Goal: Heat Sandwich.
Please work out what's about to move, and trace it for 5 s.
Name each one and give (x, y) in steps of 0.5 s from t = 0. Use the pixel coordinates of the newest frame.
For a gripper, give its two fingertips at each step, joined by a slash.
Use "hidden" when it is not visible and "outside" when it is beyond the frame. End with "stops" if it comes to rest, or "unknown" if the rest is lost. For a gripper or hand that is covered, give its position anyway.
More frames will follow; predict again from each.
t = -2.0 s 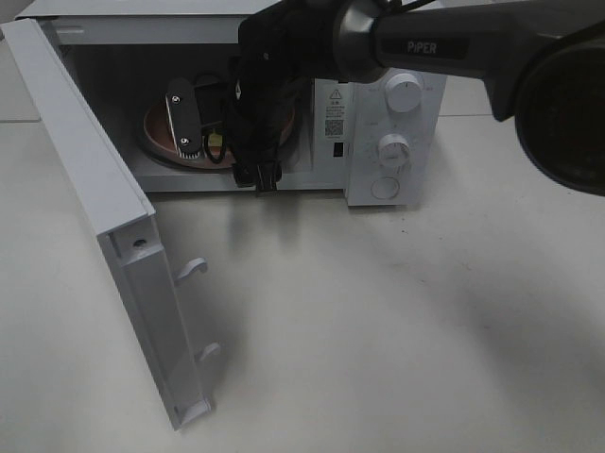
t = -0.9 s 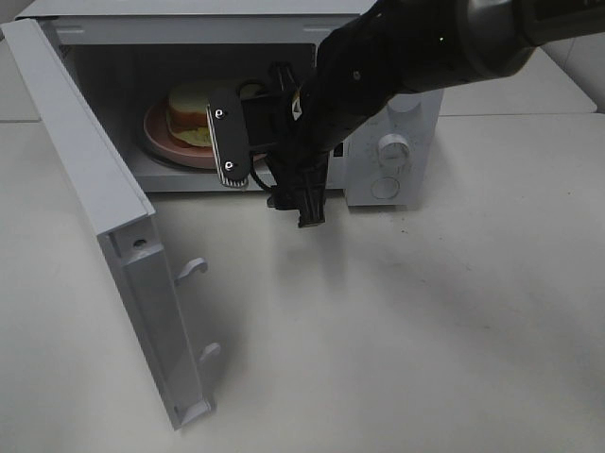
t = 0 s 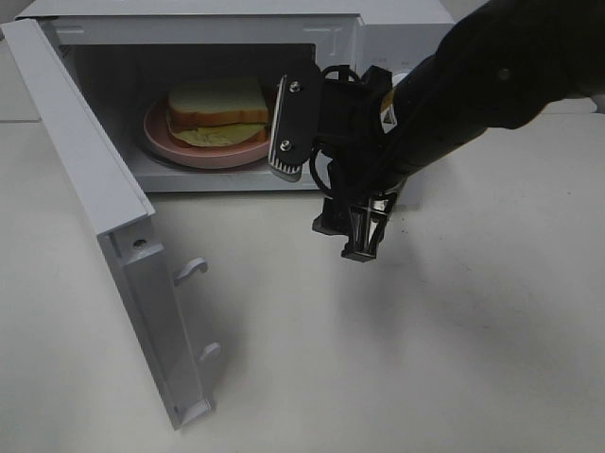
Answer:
right gripper: (317, 226)/(331, 162) (367, 263)/(385, 226) (461, 305)/(478, 264) (579, 361)/(603, 330) outside outside outside outside outside outside outside

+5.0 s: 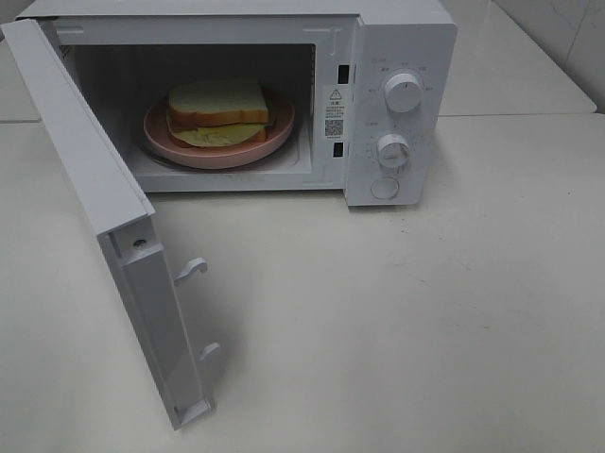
white microwave door: (104, 222) (104, 222) (104, 222) (104, 222) (104, 222) (112, 215) (133, 199) (154, 182) (174, 161) (189, 137) (192, 124)
left gripper: outside outside outside outside outside outside outside (120, 143)/(127, 154) (158, 129)/(165, 139) (223, 107)/(231, 114) (261, 87)/(270, 93)

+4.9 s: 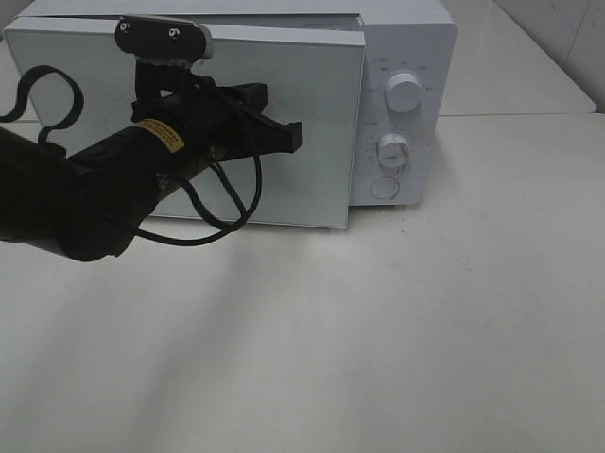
left gripper: (257, 88)/(266, 94) (277, 82)/(286, 88) (298, 76)/(306, 81) (289, 97)/(297, 103) (280, 119)/(289, 124) (270, 141)/(280, 145) (272, 208)/(289, 215) (136, 203)/(154, 210) outside outside outside

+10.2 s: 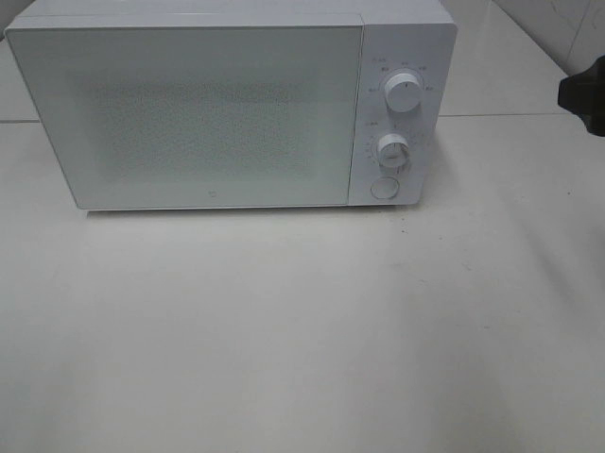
right gripper: (560, 99)/(565, 82) (534, 107)/(541, 91) (500, 124)/(514, 116) (450, 149)/(481, 157) (423, 163)/(458, 171) (398, 169)/(438, 174) (389, 155)/(430, 158) (366, 148)/(422, 149) (372, 147)/(414, 148) (377, 147)/(409, 148) (378, 148)/(407, 150)

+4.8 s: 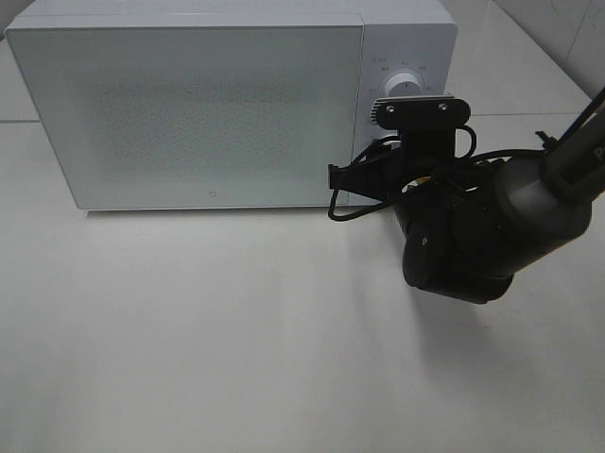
right gripper: (378, 148)/(407, 149) (378, 147)/(407, 151) (382, 140)/(404, 158) (389, 136)/(398, 164) (395, 134)/(390, 165) (396, 134)/(390, 165) (394, 129)/(385, 176) (392, 120)/(379, 197) (386, 130)/(388, 209) (378, 166)/(399, 214) (391, 207)/(405, 205)

